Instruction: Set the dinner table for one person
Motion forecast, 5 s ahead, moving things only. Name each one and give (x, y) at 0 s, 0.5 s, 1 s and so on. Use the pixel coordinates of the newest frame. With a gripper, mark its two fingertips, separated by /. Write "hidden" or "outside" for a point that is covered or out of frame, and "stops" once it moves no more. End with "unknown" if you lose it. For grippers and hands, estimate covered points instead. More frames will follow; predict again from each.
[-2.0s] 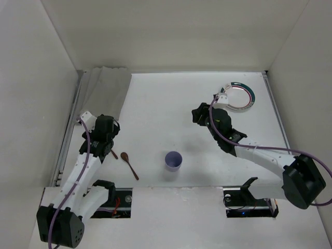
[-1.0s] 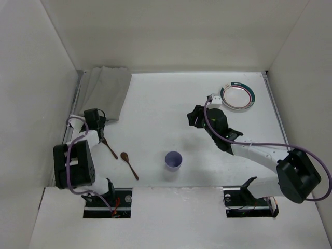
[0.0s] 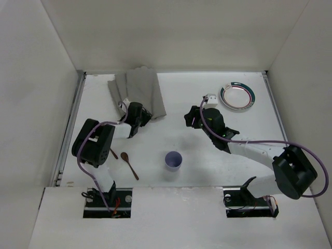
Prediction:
grey cloth placemat: (138, 94) (159, 103) (159, 103) (159, 103) (159, 103) (159, 103) (158, 104) (157, 105) (156, 104) (163, 106) (171, 111)
robot's left gripper: (149, 117)/(151, 115) (143, 124)/(149, 118) (117, 137)/(122, 129) (114, 140)/(118, 132) (114, 139)/(118, 131) (115, 138)/(118, 129) (116, 140)/(120, 130) (122, 132)/(126, 123) (124, 127)/(125, 126) (124, 128)/(125, 127) (128, 125)/(135, 117)
robot's right gripper: (185, 115)/(194, 115) (176, 113)/(177, 113) (136, 114)/(146, 109) (132, 116)/(140, 110) (134, 119)/(139, 115) (137, 117)/(138, 116) (135, 110)/(135, 110) (138, 109)/(138, 109) (159, 98)/(159, 98) (208, 113)/(208, 113) (215, 123)/(215, 123)

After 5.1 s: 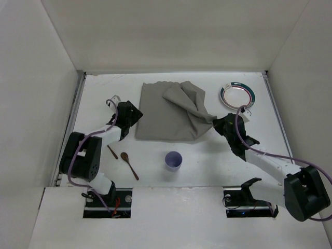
robot's left gripper: (132, 119)/(140, 112) (132, 121)/(133, 119) (128, 118)/(129, 117) (119, 127)/(126, 119) (127, 139)/(135, 132) (133, 136)/(134, 135) (129, 136)/(130, 135) (122, 137)/(128, 131) (136, 137)/(143, 132) (133, 137)/(139, 131) (144, 130)/(152, 125)
robot's right gripper: (215, 120)/(215, 120) (212, 118)/(212, 118) (219, 121)/(219, 121) (218, 115)/(225, 120) (180, 105)/(193, 101) (183, 107)/(185, 106) (211, 88)/(213, 88) (214, 101)/(223, 106) (215, 130)/(215, 131) (211, 134)/(212, 135) (230, 107)/(236, 112)

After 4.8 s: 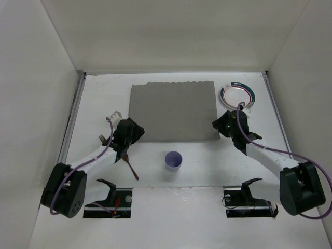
green-rimmed white plate: (238, 96) (238, 96) (236, 94) (238, 75) (174, 93) (171, 103) (170, 110) stops
purple cup: (173, 161) (173, 161) (173, 161) (173, 161) (173, 161) (173, 161) (173, 161) (173, 161) (173, 161) (182, 136) (193, 107)
robot's left gripper: (136, 134)/(143, 128) (148, 126)/(157, 122) (146, 124)/(155, 121) (145, 125)/(153, 121) (140, 125)/(146, 122) stops
robot's right gripper: (214, 122)/(219, 126) (242, 108)/(246, 114) (239, 107)/(240, 108) (250, 95)/(250, 95) (186, 104)/(186, 104) (184, 112)/(184, 112) (182, 117)/(184, 119) (189, 114)/(191, 114) (178, 146)/(185, 143) (178, 156)/(178, 156) (194, 100)/(194, 100)

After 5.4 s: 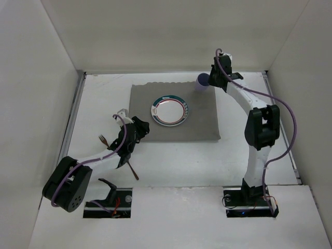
purple cup: (202, 82) (200, 85) (198, 86) stops
wooden spoon: (130, 165) (130, 165) (130, 165) (130, 165) (130, 165) (130, 165) (130, 165) (130, 165) (132, 165) (141, 149) (182, 123)
robot's left gripper: (141, 126)/(148, 123) (141, 126)/(148, 123) (136, 128)/(144, 124) (135, 129)/(144, 124) (133, 129)/(139, 126) (122, 155)/(128, 152) (127, 166)/(132, 164) (129, 166)/(132, 165) (131, 165)/(134, 164) (135, 150)/(137, 149) (183, 120)/(185, 120)
robot's right gripper: (211, 82)/(211, 82) (209, 85)/(210, 86) (206, 85)/(213, 86) (203, 75)/(212, 76) (206, 94)/(206, 94) (200, 117)/(206, 118) (195, 119)/(200, 120) (195, 119)/(201, 120) (198, 117)/(204, 118) (203, 116)/(208, 117) (211, 117)/(216, 120)

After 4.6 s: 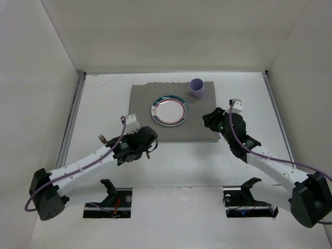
wooden spoon: (144, 144) (193, 117) (198, 116) stops
wooden fork: (108, 147) hidden (108, 147) (108, 147) (108, 147) (108, 147) (108, 147) hidden hidden (144, 113) (144, 113)
robot's left gripper: (143, 143)/(145, 142) (192, 116)/(194, 116) (199, 115)/(201, 115) (195, 117)/(201, 117) (138, 124)/(148, 119) (104, 154)/(110, 148) (107, 153)/(112, 149) (114, 143)/(116, 141) (143, 112)/(146, 112) (140, 116)/(146, 116) (134, 114)/(143, 112)
robot's right gripper: (203, 116)/(209, 117) (215, 117)/(220, 120) (215, 116)/(220, 119) (215, 115)/(220, 119) (204, 121)/(207, 122) (203, 120)/(207, 122) (200, 120)/(205, 122) (201, 120)/(205, 122) (201, 121)/(206, 122) (200, 121)/(206, 122) (204, 119)/(206, 120)

